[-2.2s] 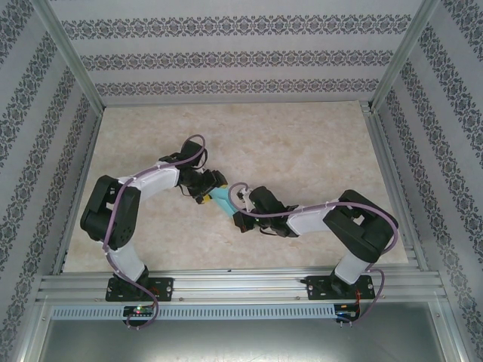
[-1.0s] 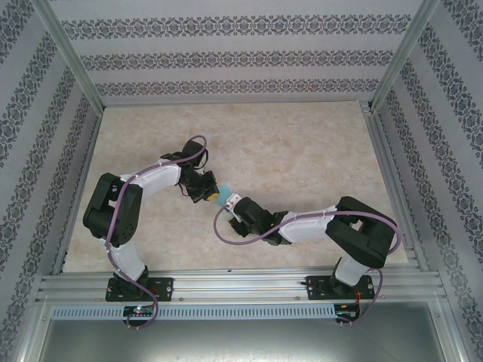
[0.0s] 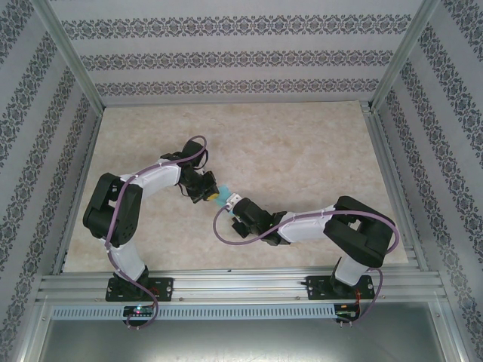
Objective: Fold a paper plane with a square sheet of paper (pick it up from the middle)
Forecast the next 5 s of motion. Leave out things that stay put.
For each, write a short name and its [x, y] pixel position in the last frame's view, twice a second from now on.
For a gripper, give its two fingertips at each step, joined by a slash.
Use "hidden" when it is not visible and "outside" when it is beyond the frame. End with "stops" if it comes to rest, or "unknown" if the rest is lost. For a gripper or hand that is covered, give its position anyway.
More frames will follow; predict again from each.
robot's left gripper: [216, 196]/[217, 196] [194, 191]/[208, 183] [189, 199]/[203, 192] [200, 205]/[210, 199] [215, 201]/[223, 195] [218, 201]/[226, 195] [220, 203]/[228, 197] [221, 203]/[229, 197] [221, 201]/[230, 194] [221, 203]/[229, 197] [220, 204]/[228, 198]
robot's right gripper: [237, 216]/[238, 215] [232, 218]/[232, 218] [229, 217]/[230, 217] [226, 216]/[226, 216] [226, 216]/[226, 216] [225, 216]/[226, 216] [224, 216]/[225, 216] [224, 216]/[226, 216] [225, 216]/[226, 216] [224, 216]/[227, 216] [230, 217]/[234, 217]

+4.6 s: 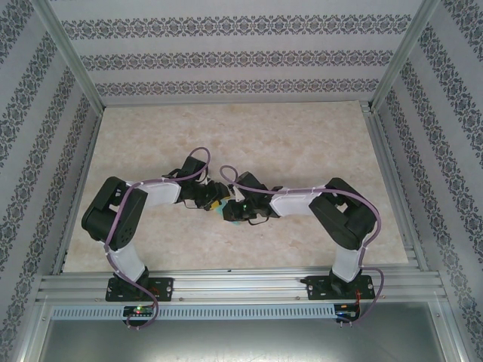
robot's right gripper: [225, 217]/[228, 217] [229, 217]/[234, 217] [226, 221]/[234, 217] [227, 223]/[234, 218] [232, 226]/[233, 225] [232, 226]/[233, 226] [228, 227]/[235, 221] [225, 215]/[231, 216] [223, 218]/[227, 219] stops

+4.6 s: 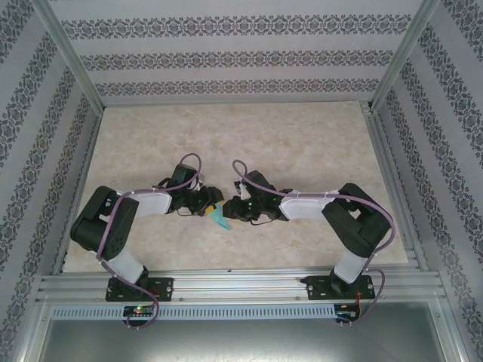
robot's left gripper: [216, 207]/[224, 200] [215, 206]/[224, 199] [212, 203]/[223, 193] [207, 204]/[220, 193] [203, 205]/[217, 194] [202, 209]/[215, 199] [197, 210]/[210, 199] [198, 208]/[204, 202] [211, 204]/[217, 198] stops
robot's right gripper: [223, 214]/[228, 216] [222, 220]/[224, 221] [223, 218]/[223, 218] [223, 223]/[224, 223] [221, 224]/[222, 223] [219, 224]/[220, 224] [219, 223]/[219, 223] [219, 223]/[219, 223] [218, 223]/[219, 223] [218, 223]/[219, 223] [222, 224]/[226, 224]

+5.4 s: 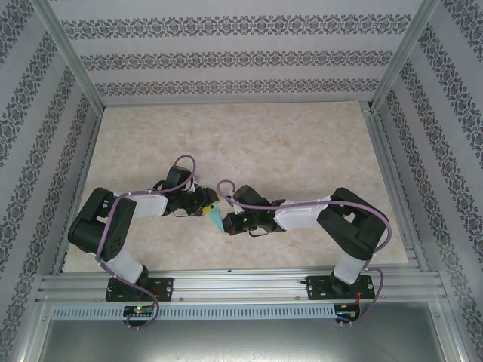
robot's right gripper: [224, 227]/[225, 227] [224, 232]/[224, 232] [229, 227]/[231, 227] [214, 221]/[215, 221] [216, 229]/[217, 229] [220, 236]/[222, 237] [211, 223]/[212, 223] [213, 220]/[214, 221] [215, 224]/[216, 225] [221, 234]/[223, 234] [222, 230]/[224, 231]

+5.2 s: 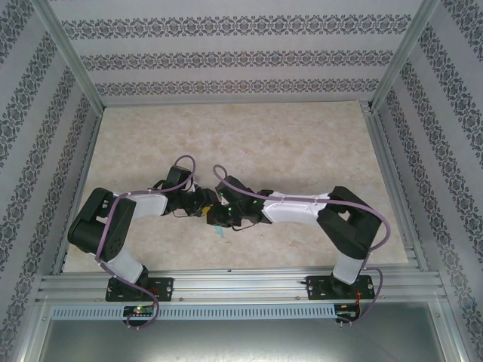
robot's left gripper: [212, 208]/[218, 202] [212, 208]/[218, 202] [212, 208]/[218, 202] [212, 208]/[218, 202] [211, 208]/[218, 202] [211, 208]/[218, 202] [211, 208]/[218, 202] [209, 207]/[217, 201] [206, 203]/[214, 197] [202, 196]/[208, 189] [187, 181]/[194, 173]
robot's right gripper: [209, 222]/[211, 222] [216, 231]/[218, 232] [227, 239]/[230, 240] [210, 222]/[213, 222] [207, 220]/[210, 221] [210, 223]/[212, 223] [209, 220]/[211, 221] [211, 222]/[212, 223] stops

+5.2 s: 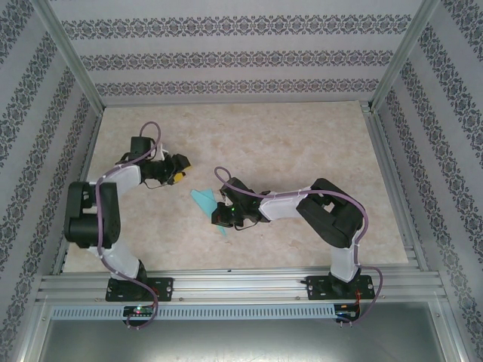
robot's left gripper: [186, 174]/[192, 166] [208, 202]/[214, 197] [205, 202]/[211, 197] [189, 187]/[195, 182] [202, 192]/[208, 187] [210, 208]/[216, 204] [211, 206]/[217, 202] [212, 205]/[218, 202] [207, 202]/[217, 197] [192, 197]/[214, 192] [200, 203]/[221, 204]
robot's right gripper: [214, 223]/[214, 223] [214, 223]/[214, 223] [213, 223]/[214, 223] [213, 223]/[213, 223] [212, 223]/[213, 223] [213, 223]/[214, 223] [214, 223]/[214, 223] [224, 231]/[225, 231] [243, 222]/[246, 223] [259, 197]/[279, 205] [249, 198]/[268, 207]

